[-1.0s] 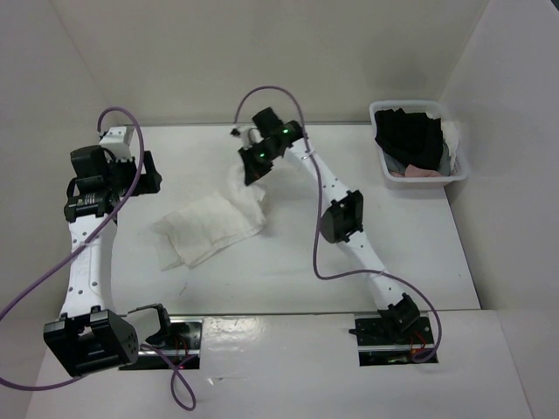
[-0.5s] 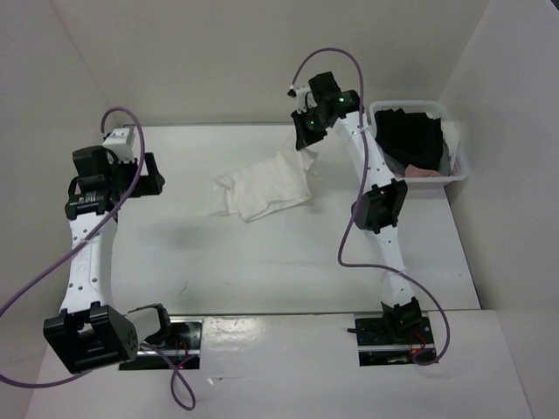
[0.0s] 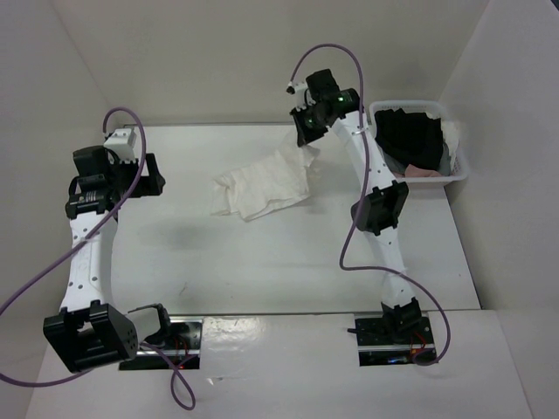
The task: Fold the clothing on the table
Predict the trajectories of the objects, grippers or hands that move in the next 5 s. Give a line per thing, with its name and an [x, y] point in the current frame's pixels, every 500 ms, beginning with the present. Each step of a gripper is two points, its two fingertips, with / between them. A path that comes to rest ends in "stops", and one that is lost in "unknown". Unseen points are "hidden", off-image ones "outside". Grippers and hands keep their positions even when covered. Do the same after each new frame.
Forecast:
white cloth garment: [269, 182] [240, 192] [235, 197] [235, 201] [245, 198] [271, 185] [275, 185] [294, 178] [286, 173] [270, 175] [261, 186]
robot's left gripper: [134, 181]/[164, 180] [134, 182]/[164, 182] [135, 183]/[165, 183] [137, 187]/[166, 187] stops
robot's right gripper: [298, 145]/[298, 145] [243, 159]/[243, 159] [226, 207]/[226, 207] [225, 205]/[225, 205] [238, 184]/[238, 184] [314, 161]/[314, 161] [321, 158]/[321, 158] [341, 153]/[341, 153] [303, 117]/[303, 117] [251, 167]/[251, 167] [238, 199]/[248, 191]

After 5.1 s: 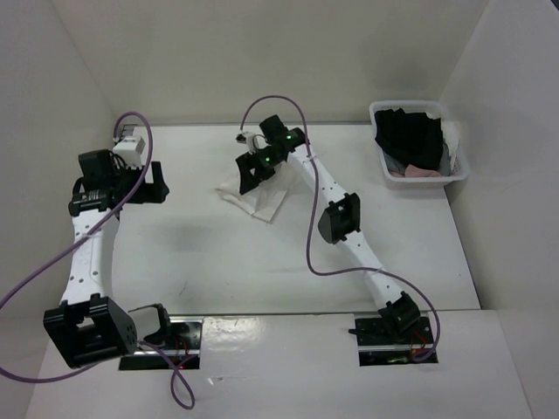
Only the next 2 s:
robot's left gripper: [139, 188]/[168, 189] [127, 188]/[160, 190] [119, 195]/[154, 198] [128, 203]/[161, 206] [135, 218]/[166, 220]
robot's right gripper: [241, 194]/[253, 185] [272, 143]/[291, 131] [328, 164]/[359, 152] [389, 193]/[422, 193] [388, 204]/[418, 204]

